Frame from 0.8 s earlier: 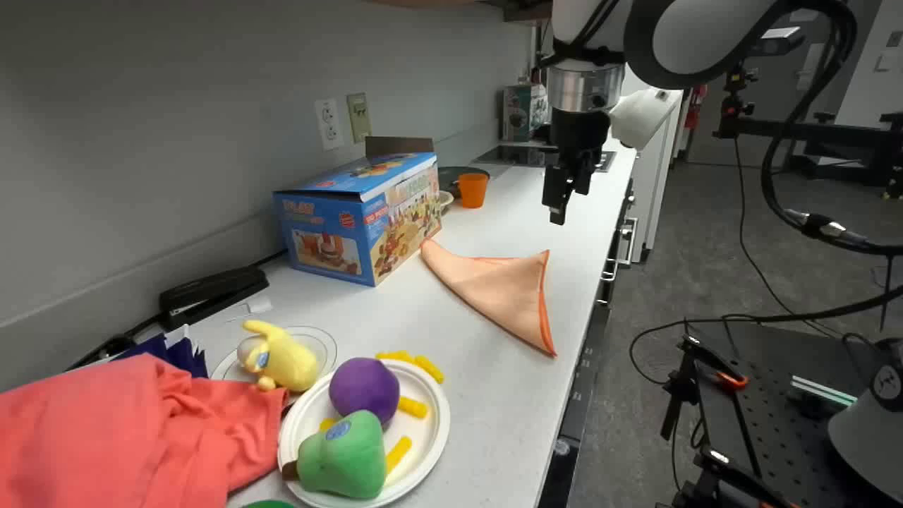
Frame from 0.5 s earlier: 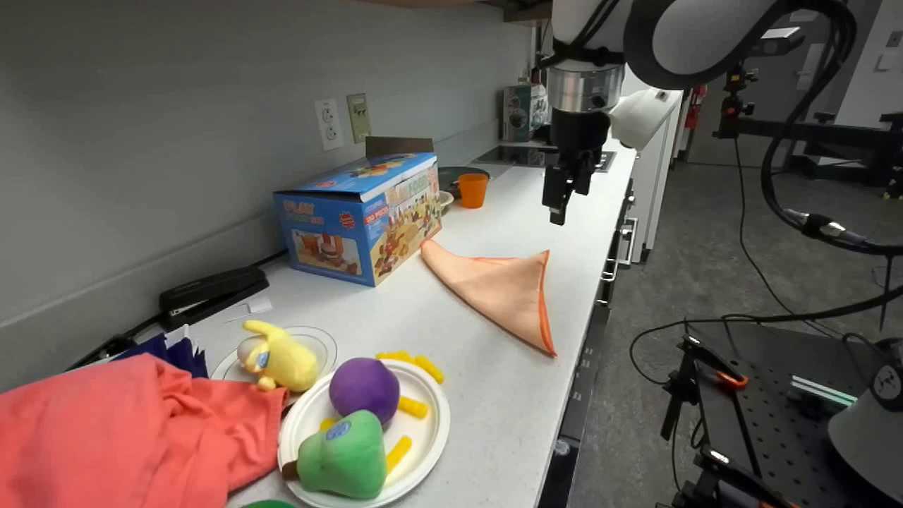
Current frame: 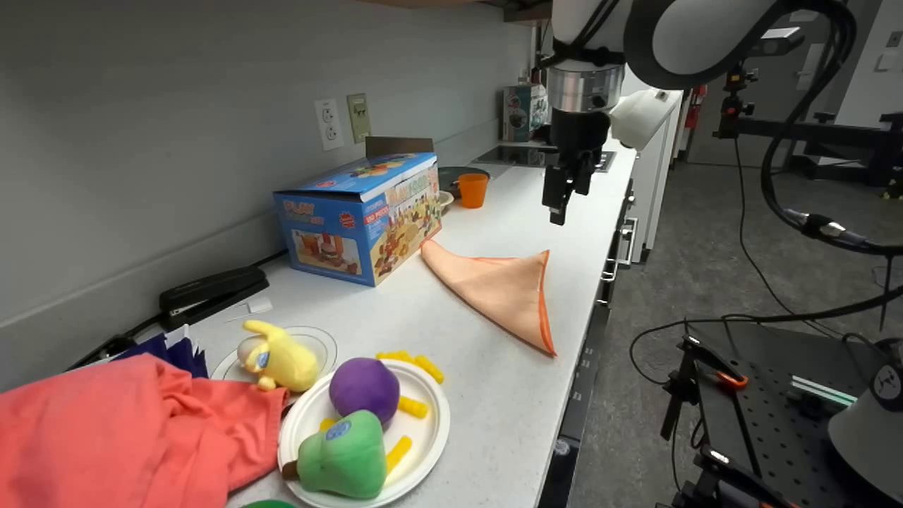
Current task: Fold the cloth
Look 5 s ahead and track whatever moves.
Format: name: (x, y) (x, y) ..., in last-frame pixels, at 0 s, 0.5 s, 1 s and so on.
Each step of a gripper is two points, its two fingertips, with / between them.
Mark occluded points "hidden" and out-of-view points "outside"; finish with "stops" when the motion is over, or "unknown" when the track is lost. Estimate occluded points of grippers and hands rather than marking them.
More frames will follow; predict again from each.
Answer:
gripper: (579, 193)/(557, 220) (567, 206)/(545, 232) (537, 255)/(521, 287) (527, 310)/(529, 357) (512, 319)/(523, 369) (521, 300)/(534, 350) (557, 279)/(559, 328) (564, 278)/(556, 324) (564, 288)/(553, 333) (566, 297)/(557, 338) (557, 307)/(546, 353)

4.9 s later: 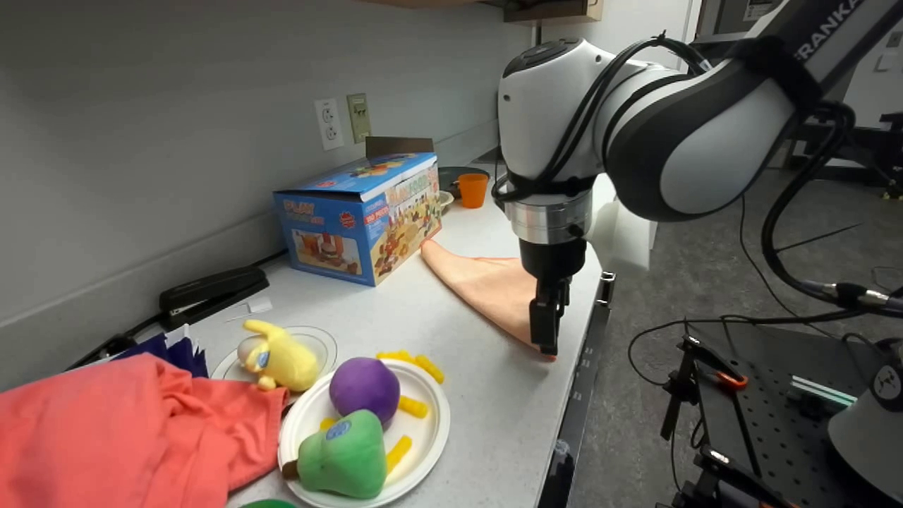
peach cloth with orange trim: (502, 286) (502, 286) (502, 286) (502, 286) (504, 277) (507, 253) (497, 250) (487, 258) (481, 263) (477, 265) (472, 267)
gripper: (559, 303)/(549, 349) (552, 312)/(541, 359) (549, 320)/(540, 361) (543, 333)/(539, 348) (538, 321)/(538, 321) (548, 223)/(547, 224) (516, 186)/(516, 187) (485, 223)/(485, 224) (461, 216)/(461, 216) (454, 218)/(453, 221) (461, 200)/(453, 220)

